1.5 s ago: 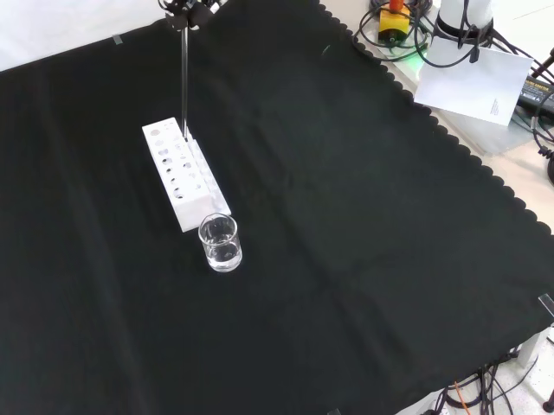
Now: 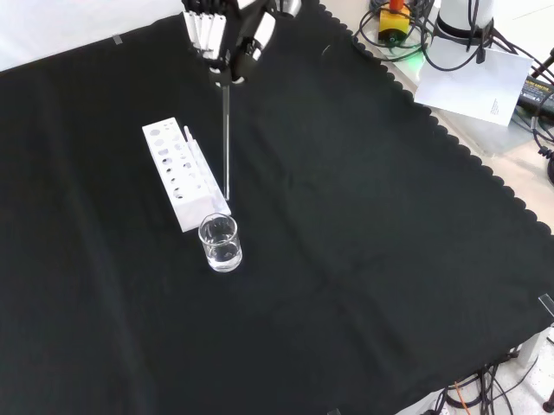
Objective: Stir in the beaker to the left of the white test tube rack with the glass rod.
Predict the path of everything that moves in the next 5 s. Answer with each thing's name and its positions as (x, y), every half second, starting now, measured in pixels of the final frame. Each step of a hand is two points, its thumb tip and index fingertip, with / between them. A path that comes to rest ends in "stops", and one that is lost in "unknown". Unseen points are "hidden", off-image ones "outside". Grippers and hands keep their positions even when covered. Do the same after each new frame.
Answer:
glass rod: (226, 137) (219, 158) (217, 176) (218, 195) (220, 210) (221, 206) (222, 202) (214, 206) (203, 212) (209, 203) (217, 204)
five-fingered robot hand: (235, 80)/(222, 83) (225, 103)/(212, 107) (221, 122)/(207, 128) (221, 146)/(208, 152) (222, 164)/(209, 171) (222, 160)/(209, 167) (223, 156)/(210, 163) (214, 160)/(200, 167) (202, 165)/(188, 173) (208, 156)/(196, 163) (218, 157)/(205, 164)

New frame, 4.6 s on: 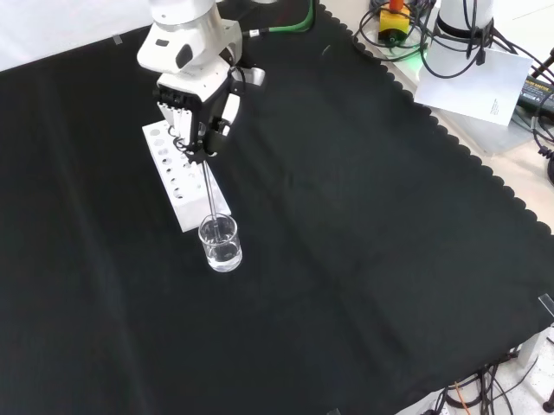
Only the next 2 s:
glass rod: (211, 201) (218, 205) (210, 214) (214, 208) (217, 207)
five-fingered robot hand: (210, 153)/(198, 160) (220, 158)/(207, 165) (211, 168)/(198, 176) (215, 160)/(202, 168) (219, 160)/(206, 168)

